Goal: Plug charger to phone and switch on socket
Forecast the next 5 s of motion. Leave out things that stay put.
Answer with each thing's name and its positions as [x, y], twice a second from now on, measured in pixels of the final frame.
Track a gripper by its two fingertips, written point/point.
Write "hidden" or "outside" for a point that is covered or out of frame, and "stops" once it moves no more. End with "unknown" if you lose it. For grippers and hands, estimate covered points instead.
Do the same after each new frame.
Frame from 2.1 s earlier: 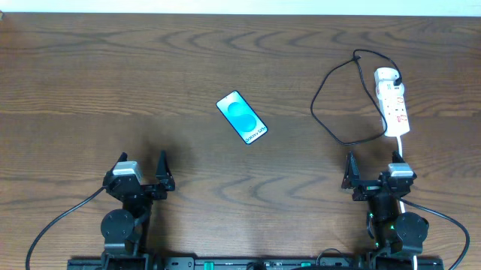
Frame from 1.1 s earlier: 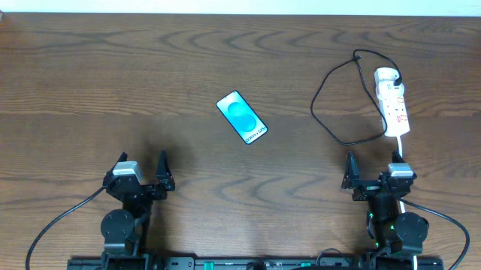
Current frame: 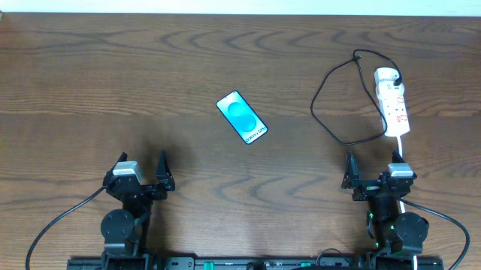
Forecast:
robot's left gripper: [127, 155]/[163, 153] [128, 155]/[163, 153] [126, 154]/[163, 151] [123, 151]/[161, 147] [120, 145]/[158, 141] [121, 146]/[159, 142] [122, 139]/[160, 135] [125, 124]/[163, 120] [123, 111]/[162, 107] [127, 106]/[165, 102] [155, 97]/[193, 100]

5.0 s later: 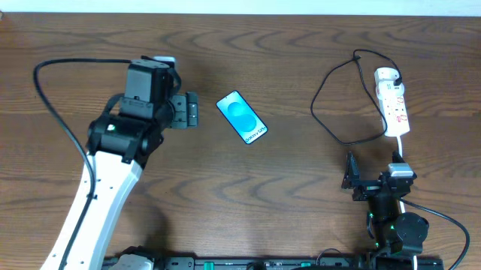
robot's left gripper: [154, 98]/[192, 100] [168, 95]/[205, 98] [193, 106]/[226, 99] [191, 113]/[225, 104] [190, 116]/[223, 104] [199, 89]/[229, 71] [224, 112]/[252, 98] [223, 120]/[251, 104] [225, 118]/[253, 102] [224, 124]/[251, 107] [229, 123]/[255, 106]

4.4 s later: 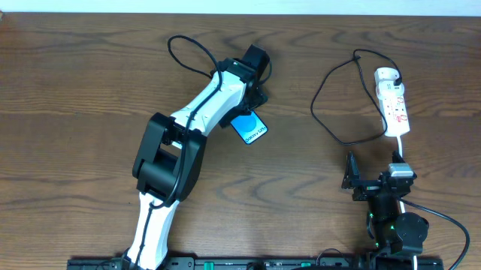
blue-screen smartphone: [242, 118] [242, 118] [242, 118] [240, 120] [236, 124] [231, 129] [230, 130] [230, 130] [230, 131] [228, 140] [233, 133]
robot's left gripper: [225, 120]/[253, 103] [228, 124]/[254, 106] [228, 125]/[254, 108] [230, 126]/[254, 109] [232, 127]/[253, 115] [216, 134]/[244, 124] [216, 134]/[243, 124] [217, 135]/[244, 125] [220, 137]/[243, 128] [219, 145]/[241, 136] [222, 138]/[245, 127]

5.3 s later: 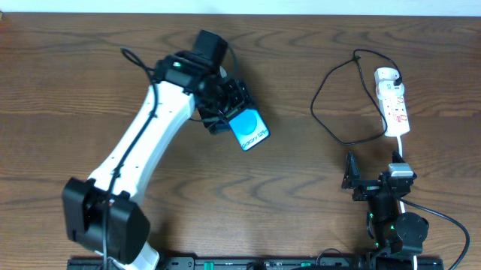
blue-screen smartphone: [242, 121] [251, 116] [261, 112] [269, 113] stops
robot's left gripper: [234, 124]/[257, 108] [233, 101]/[249, 79] [259, 123]/[273, 100] stops
robot's right gripper: [350, 154]/[391, 152] [350, 154]/[391, 152] [350, 154]/[391, 152] [350, 154]/[391, 152] [350, 154]/[391, 152] [349, 152]/[383, 153] [362, 146]/[375, 153] [367, 123]/[396, 135] [344, 112]/[369, 124] [280, 140]/[316, 138] [262, 127]/[292, 131]

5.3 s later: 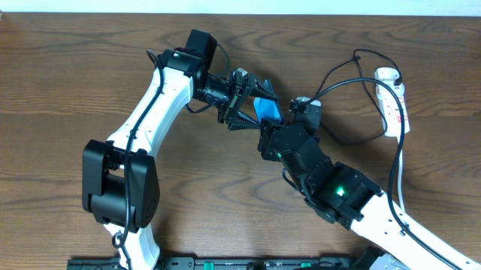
blue-screen smartphone: [268, 112] [268, 112] [268, 112] [271, 113] [267, 112] [257, 110] [247, 108] [250, 108] [228, 117] [221, 127] [216, 126]
robot's left gripper: [263, 122]/[276, 99] [263, 122]/[276, 99] [262, 123]/[276, 99] [252, 119]/[268, 88] [196, 139]/[217, 109] [129, 157]/[171, 144] [139, 170]/[164, 147] [187, 139]/[197, 115] [206, 136]/[212, 113] [215, 133]/[218, 117] [212, 125]/[213, 115]
robot's right gripper: [263, 121]/[283, 125] [268, 123]/[274, 125] [271, 124]/[271, 124] [271, 126]/[271, 126] [275, 124]/[275, 124] [267, 110]/[267, 110] [252, 118]/[252, 118] [261, 118]/[261, 118] [241, 127]/[241, 127] [233, 135]/[233, 135] [231, 135]/[231, 135]

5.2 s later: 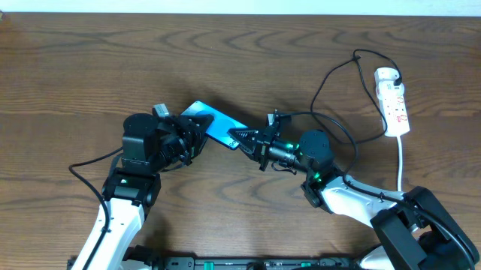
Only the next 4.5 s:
blue-screen smartphone: [214, 125] [214, 125] [213, 125] [212, 143] [208, 157] [214, 140] [231, 142] [244, 144] stops
robot's left gripper: [211, 124]/[212, 117] [211, 122]/[212, 119] [212, 121]/[212, 120] [210, 138]/[210, 137] [203, 156]/[203, 155] [208, 138]/[209, 137] [238, 137]/[238, 136] stops
robot's right gripper: [229, 135]/[229, 135] [226, 135]/[226, 135] [224, 137]/[223, 141] [224, 140]/[227, 151] [256, 132]/[279, 137] [275, 119]/[303, 125] [292, 105]/[325, 112] [313, 84]/[352, 95] [318, 67]/[347, 78] [319, 66]/[328, 71]

